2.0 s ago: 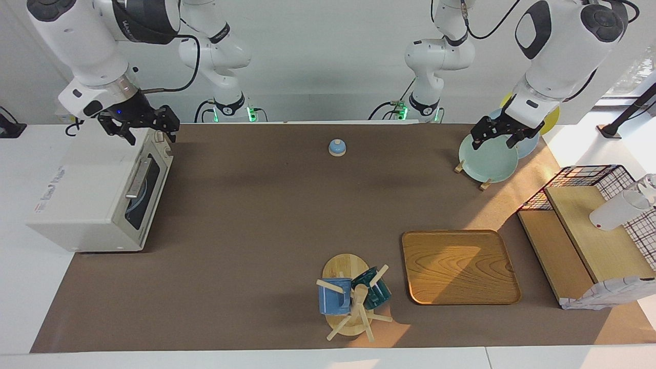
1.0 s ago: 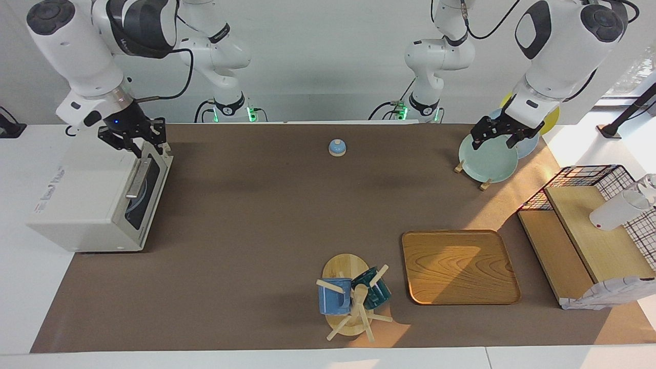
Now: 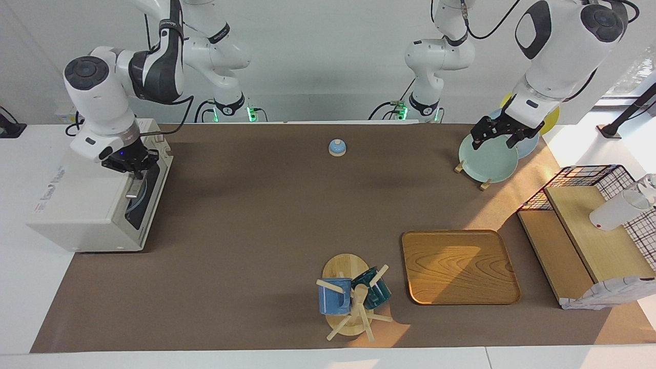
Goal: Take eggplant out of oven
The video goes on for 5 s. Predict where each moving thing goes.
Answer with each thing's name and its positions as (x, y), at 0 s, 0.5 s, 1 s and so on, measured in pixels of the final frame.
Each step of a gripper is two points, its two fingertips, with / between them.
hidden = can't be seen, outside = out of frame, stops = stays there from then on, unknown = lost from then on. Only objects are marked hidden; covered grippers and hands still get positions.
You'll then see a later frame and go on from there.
oven door: (145, 192) (145, 192) (163, 198) (171, 202) (177, 206) stops
light blue plate: (132, 192) (132, 192) (132, 192) (136, 193) (140, 194) (142, 194) (144, 194) (146, 195) (148, 195) (147, 195) (162, 200)
dark purple eggplant: hidden hidden (130, 193) (135, 193) (141, 194) (143, 194) (144, 194) (145, 194) (148, 194) (148, 195) (164, 198)
robot's right gripper: (139, 176)/(139, 176) (148, 179)/(149, 179) (186, 197)/(186, 197) (203, 212)/(204, 211) (209, 216)/(209, 216) (217, 203)/(228, 202) (173, 182)/(194, 182) (171, 186)/(188, 185) (176, 186)/(181, 185) (177, 186)/(177, 186) (190, 185)/(191, 185)

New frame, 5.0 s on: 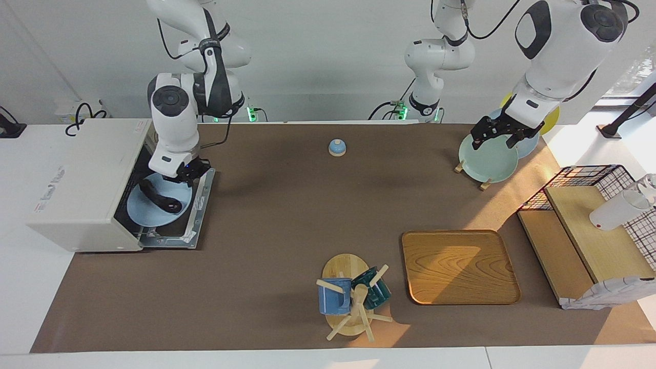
light blue plate: (159, 200) (221, 198) (282, 196) (334, 195) (337, 195) stops
dark purple eggplant: (161, 198) (219, 198) (277, 199) (325, 199) (328, 198) (330, 198) (330, 198) (330, 198) (330, 198) (331, 198) (336, 200)
robot's left gripper: (477, 148)/(509, 145) (478, 148)/(509, 145) (480, 149)/(512, 146) (487, 151)/(519, 148) (490, 153)/(521, 149) (483, 156)/(514, 151) (400, 176)/(429, 171) (335, 197)/(362, 194) (321, 204)/(346, 201) (324, 205)/(343, 203) (328, 205)/(339, 204)
robot's right gripper: (189, 185)/(189, 185) (250, 177)/(251, 177) (317, 176)/(317, 176) (359, 184)/(360, 183) (361, 188)/(367, 187) (322, 187)/(328, 186) (247, 199)/(247, 199) (224, 206)/(224, 206) (214, 204)/(215, 204) (208, 206)/(209, 206) (198, 196)/(198, 196)

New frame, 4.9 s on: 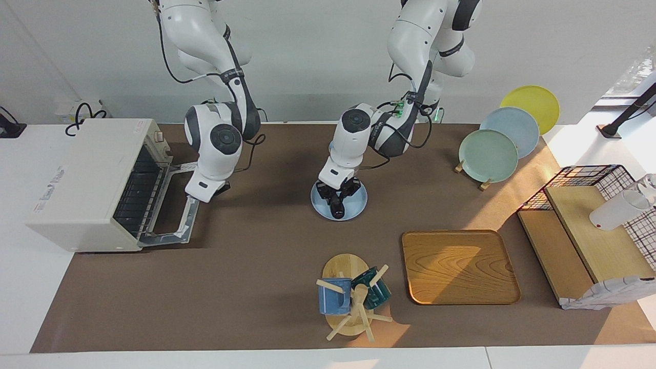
oven door: (175, 203) (152, 194) (146, 192) stops
dark purple eggplant: (334, 199) (349, 206) (416, 227) (453, 250) (457, 260) stops
robot's left gripper: (328, 205)/(339, 204) (342, 212)/(353, 210) (413, 235)/(425, 233) (454, 262)/(465, 261) (453, 265)/(465, 264) (454, 260)/(483, 260) (481, 216)/(513, 215) (486, 171)/(518, 170) (477, 154)/(509, 152) (479, 147)/(511, 145) (479, 146)/(511, 144)
robot's right gripper: (203, 200)/(203, 200) (161, 178)/(162, 178) (150, 168)/(155, 168) (145, 151)/(161, 149) (140, 148)/(177, 143) stops

